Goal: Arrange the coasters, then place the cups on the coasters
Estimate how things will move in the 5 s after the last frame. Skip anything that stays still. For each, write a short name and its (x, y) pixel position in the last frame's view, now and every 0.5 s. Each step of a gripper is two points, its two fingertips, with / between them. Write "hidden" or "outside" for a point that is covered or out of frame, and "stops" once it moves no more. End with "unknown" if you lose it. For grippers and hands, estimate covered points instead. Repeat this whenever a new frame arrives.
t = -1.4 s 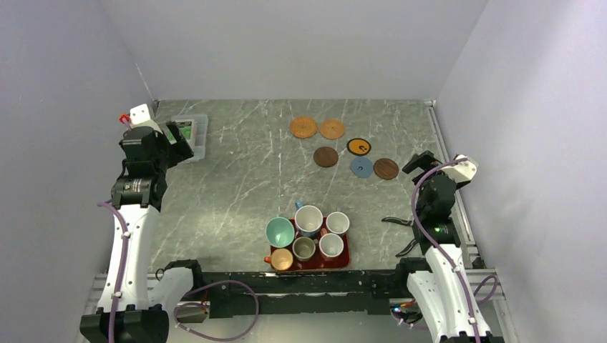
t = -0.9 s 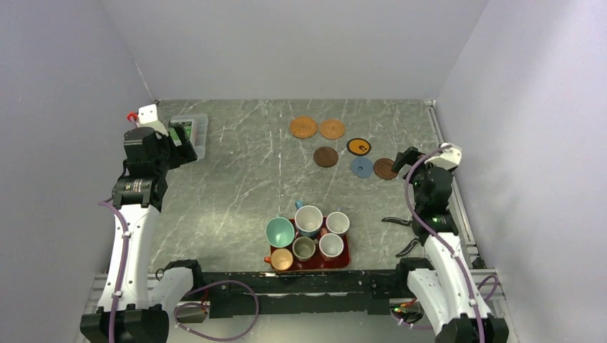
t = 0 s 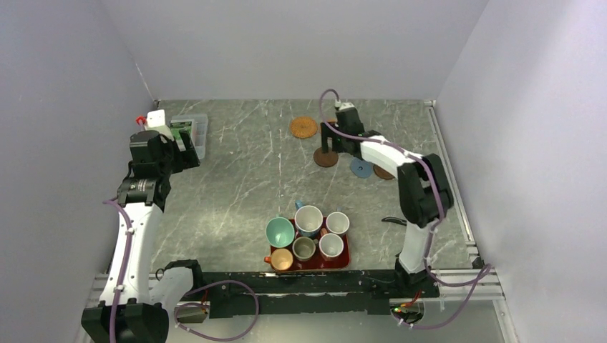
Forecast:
woven tan coaster: (303, 127) (295, 131) (286, 135) (262, 149) (239, 161) stops
smaller tan coaster: (332, 129) (332, 129) (332, 129) (332, 129) (332, 129) (332, 129) (332, 129) (330, 130) (312, 142) (294, 153) (285, 159)
robot's right gripper: (325, 147)/(347, 145) (297, 131)/(315, 127) (282, 131)/(298, 128) (248, 153)/(262, 148) (227, 164)/(240, 158) (236, 162)/(251, 151) (290, 122)/(311, 118) (313, 133)/(332, 134) (302, 135)/(319, 135) (268, 160)/(283, 156) (264, 166)/(279, 162)

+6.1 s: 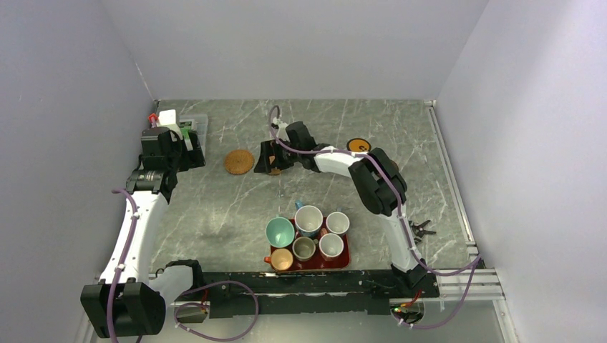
dark brown wooden coaster: hidden (325, 156) (325, 156) (325, 156) (317, 162) (309, 166) stops
robot's right gripper: (254, 171)/(270, 167) (284, 145)/(301, 145) (303, 151)/(321, 153) (301, 155)/(317, 157) (294, 161)/(308, 162) (285, 161)/(298, 162) (283, 160)/(297, 162) (284, 159)/(298, 160) (315, 126)/(334, 126) (362, 139)/(383, 147) (361, 146)/(381, 152)

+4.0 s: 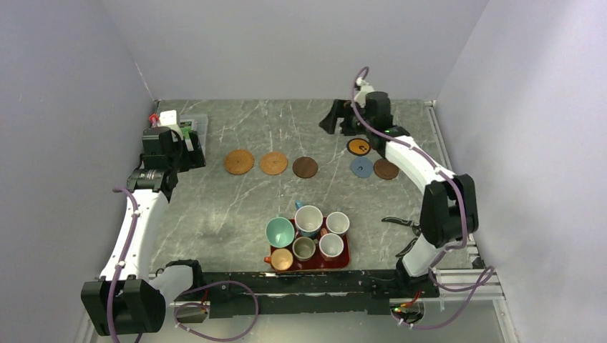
orange coaster with black rim: (358, 147) (358, 147) (358, 147) (358, 147) (358, 147) (358, 147) (352, 152) (340, 163) (337, 171) stops
robot's right gripper: (320, 125)/(339, 125) (363, 140)/(383, 148) (360, 145)/(381, 151) (349, 142)/(372, 145) (349, 143)/(371, 144) (347, 143)/(370, 144) (341, 149)/(364, 149) (326, 161)/(349, 159) (327, 162)/(351, 159) (334, 135)/(357, 135) (337, 141)/(359, 142)

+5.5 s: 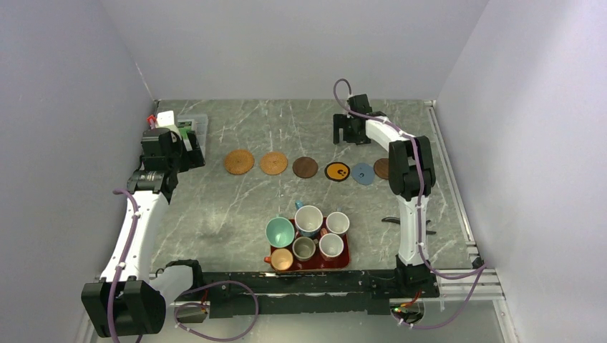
robot's right gripper: (335, 143)/(356, 144) (331, 162)/(353, 161) (327, 178)/(350, 175) (328, 179)/(352, 177) (329, 177)/(352, 175) (329, 174)/(351, 172) (334, 164)/(359, 163) (351, 178)/(376, 179) (353, 180)/(377, 182) (353, 175)/(377, 177) (354, 171)/(378, 174)

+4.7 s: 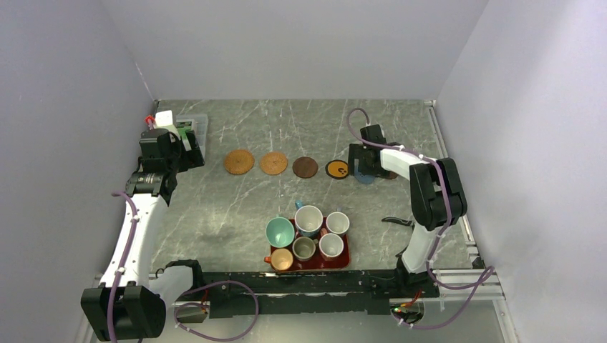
robot's right gripper: (353, 173)/(377, 175) (356, 170)/(381, 173) (358, 169)/(382, 173) (360, 173)/(384, 177) (358, 178)/(382, 180) (359, 181)/(380, 183) (362, 178)/(381, 180) (362, 175)/(382, 178) (367, 162)/(390, 166) (384, 155)/(408, 161) (387, 165)/(410, 174)

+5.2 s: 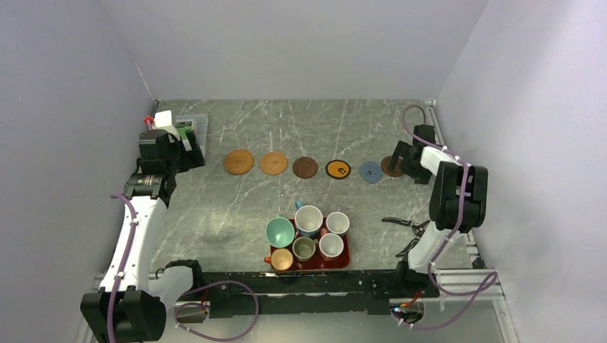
dark brown wooden coaster: (394, 166) (394, 166) (394, 166) (394, 166) (394, 166) (400, 169) (408, 172) hidden hidden hidden (410, 172)
robot's right gripper: (392, 171)/(415, 181) (397, 164)/(421, 175) (385, 143)/(410, 149) (381, 150)/(405, 154) (382, 157)/(406, 160) (390, 166)/(414, 170) (399, 170)/(424, 176) (400, 167)/(426, 178) (395, 181)/(418, 195) (387, 187)/(411, 199) (395, 173)/(419, 184)

